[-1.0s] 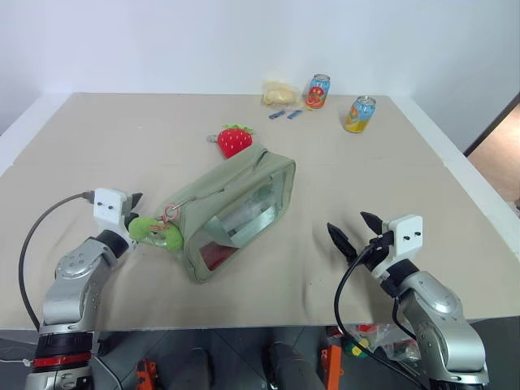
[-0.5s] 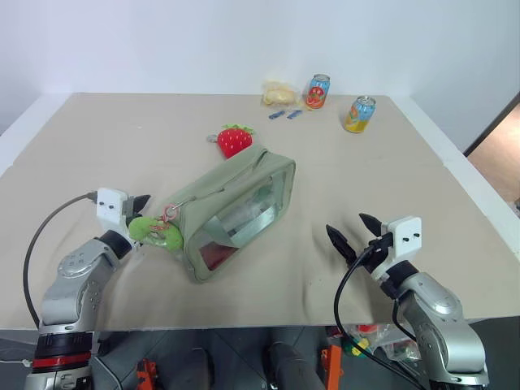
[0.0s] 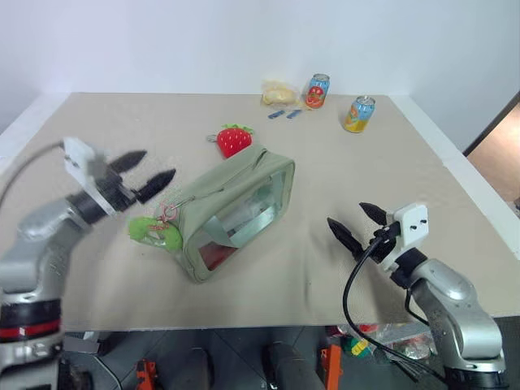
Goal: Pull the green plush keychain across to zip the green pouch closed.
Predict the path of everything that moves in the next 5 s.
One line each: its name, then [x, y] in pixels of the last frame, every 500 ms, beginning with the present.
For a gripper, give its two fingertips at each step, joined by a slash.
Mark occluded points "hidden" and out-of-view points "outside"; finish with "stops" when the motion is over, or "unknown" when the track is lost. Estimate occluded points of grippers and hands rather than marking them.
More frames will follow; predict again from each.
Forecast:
green pouch with clear window: [228, 211] [228, 211] [228, 211] [236, 207] [249, 199] [262, 192] stops
green plush keychain: [155, 233] [155, 233] [155, 233] [164, 216] [180, 186] [195, 157] [194, 157] [194, 157] [193, 157] [211, 148] [230, 140]
left gripper: [147, 151]/[175, 170] [164, 142]/[185, 169] [193, 157]/[207, 191] [195, 157]/[210, 192] [191, 153]/[208, 185] [186, 148]/[205, 179] [161, 147]/[185, 165] [174, 150]/[191, 162] [192, 158]/[195, 163] [208, 143]/[211, 148] [225, 128]/[227, 133]
right gripper: [359, 203]/[327, 218] [326, 174]/[306, 199] [288, 142]/[281, 179] [286, 153]/[282, 181] [302, 167]/[297, 185] [318, 180]/[311, 188] [318, 180]/[311, 188] [316, 181]/[310, 189] stops

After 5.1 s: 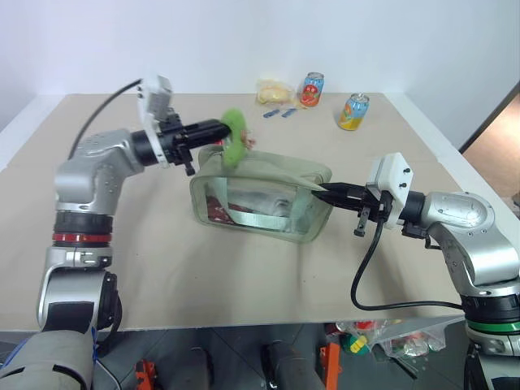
green pouch with clear window: [261, 193] [259, 193] [259, 193] [260, 193] [265, 193] [269, 193] [270, 193] [271, 193] [276, 194] [280, 195] [276, 193]
green plush keychain: [233, 138] [239, 150] [238, 153] [238, 150] [241, 147] [245, 146] [245, 145] [251, 142] [312, 163] [393, 198] hidden
left gripper: [228, 125]/[231, 130] [217, 138]/[226, 158] [199, 151]/[213, 176] [198, 172]/[207, 184] [205, 175]/[207, 178] [208, 175]/[211, 179] [209, 175]/[211, 179] [210, 175]/[212, 178] [214, 177]/[217, 181] stops
right gripper: [316, 185]/[311, 192] [315, 184]/[309, 192] [314, 184]/[308, 191] [315, 182]/[306, 200] [291, 161]/[278, 198] [251, 136]/[240, 171] [241, 147]/[236, 158] [247, 145]/[243, 152] [308, 160]/[304, 166] [372, 192]/[368, 197] [337, 201]/[333, 205]

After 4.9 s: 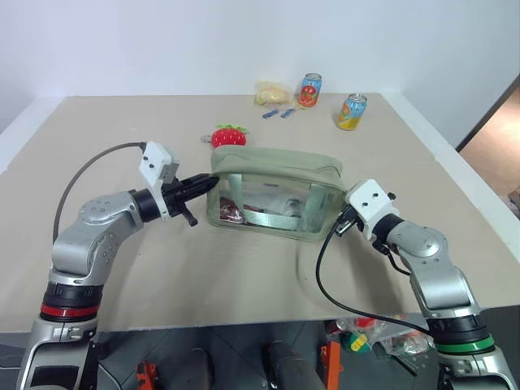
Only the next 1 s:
left gripper: [217, 176]/[219, 180] [219, 175]/[221, 179] [209, 167]/[225, 182]
right gripper: [338, 198]/[334, 202] [334, 211]/[330, 215] [356, 170]/[335, 190]

